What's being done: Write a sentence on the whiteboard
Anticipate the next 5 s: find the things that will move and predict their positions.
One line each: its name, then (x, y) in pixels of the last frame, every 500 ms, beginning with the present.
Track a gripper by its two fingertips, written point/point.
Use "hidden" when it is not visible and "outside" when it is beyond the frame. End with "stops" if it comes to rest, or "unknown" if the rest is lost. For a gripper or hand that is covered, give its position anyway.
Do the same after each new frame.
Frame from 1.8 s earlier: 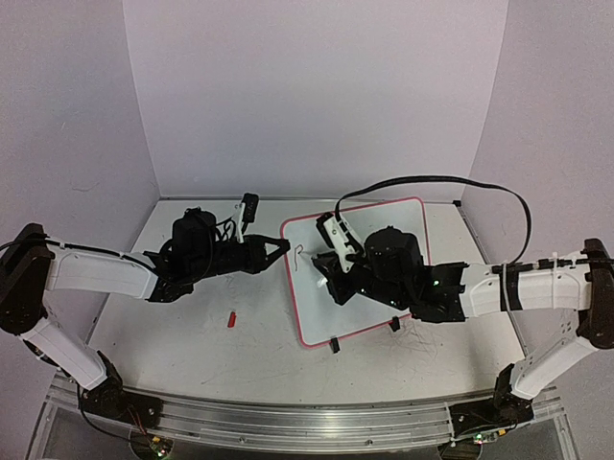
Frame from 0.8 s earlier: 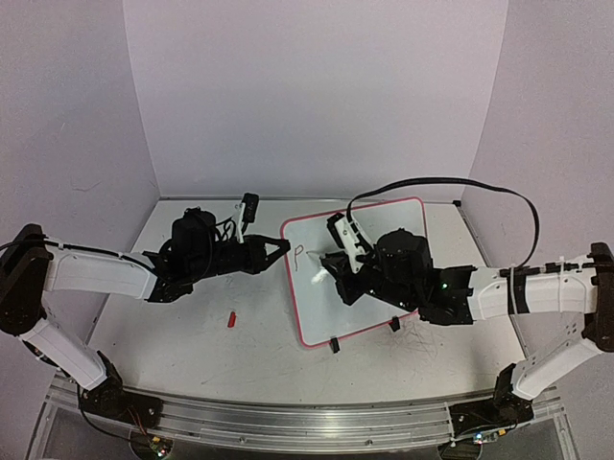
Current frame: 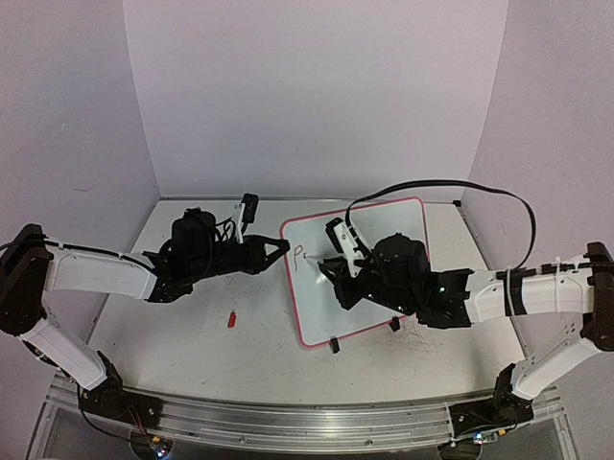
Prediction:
white marker with red tip: (323, 264) (328, 267) (326, 261) (328, 260) (336, 252) (336, 254) (335, 256) (334, 258) (335, 262) (332, 268) (339, 261)
robot's right gripper: (323, 266)/(325, 264) (327, 269)/(329, 267) (326, 262)/(329, 260) (323, 263)/(326, 261) (336, 254)/(338, 252) (335, 256)/(337, 254) (332, 259)/(335, 257) (332, 261)/(335, 259) (334, 265)/(337, 263) (332, 269)/(335, 268) (337, 266)/(340, 264)

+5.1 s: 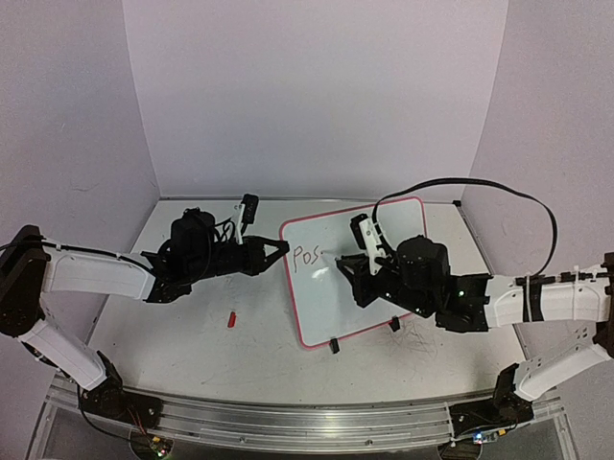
white marker with red tip: (341, 260) (343, 256) (342, 247) (339, 250) (343, 245) (340, 253) (340, 257) (341, 262) (345, 259) (351, 255) (351, 255)
robot's right gripper: (340, 263)/(342, 261) (341, 258)/(344, 257) (339, 250)/(342, 249) (337, 253)/(340, 252) (341, 249)/(344, 247) (338, 256)/(340, 254) (337, 258)/(340, 257) (339, 264)/(341, 263) (339, 270)/(341, 269) (349, 257)/(352, 255) (349, 258)/(351, 257)

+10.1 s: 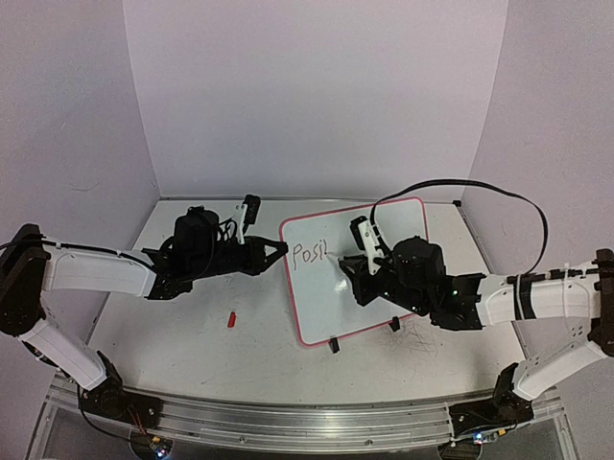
white marker with red tip: (343, 260) (346, 263) (343, 259) (343, 255) (342, 253) (345, 251) (348, 248) (347, 248) (348, 246) (348, 249) (347, 252)
robot's right gripper: (342, 263)/(345, 261) (346, 266)/(349, 264) (341, 263)/(344, 261) (341, 257)/(343, 256) (339, 257)/(342, 255) (344, 252)/(347, 251) (346, 250)/(349, 249) (345, 250)/(348, 249) (346, 249)/(348, 248) (345, 253)/(348, 252) (346, 255)/(348, 253)

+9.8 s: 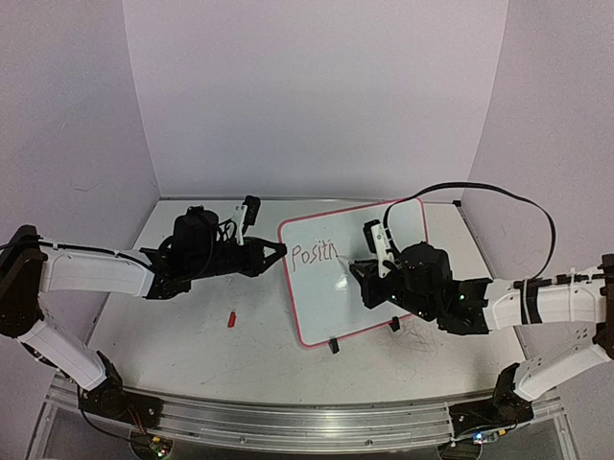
white marker with red tip: (354, 264) (353, 261) (354, 255) (358, 247) (357, 247) (357, 246) (357, 248) (356, 252) (357, 258) (358, 263) (362, 252)
robot's right gripper: (353, 267)/(355, 266) (353, 267)/(356, 266) (351, 256)/(354, 255) (355, 252)/(357, 251) (354, 250)/(357, 249) (354, 249)/(357, 248) (355, 250)/(358, 249) (354, 254)/(357, 253) (355, 257)/(358, 256) (357, 266)/(359, 265) (364, 253)/(366, 252)

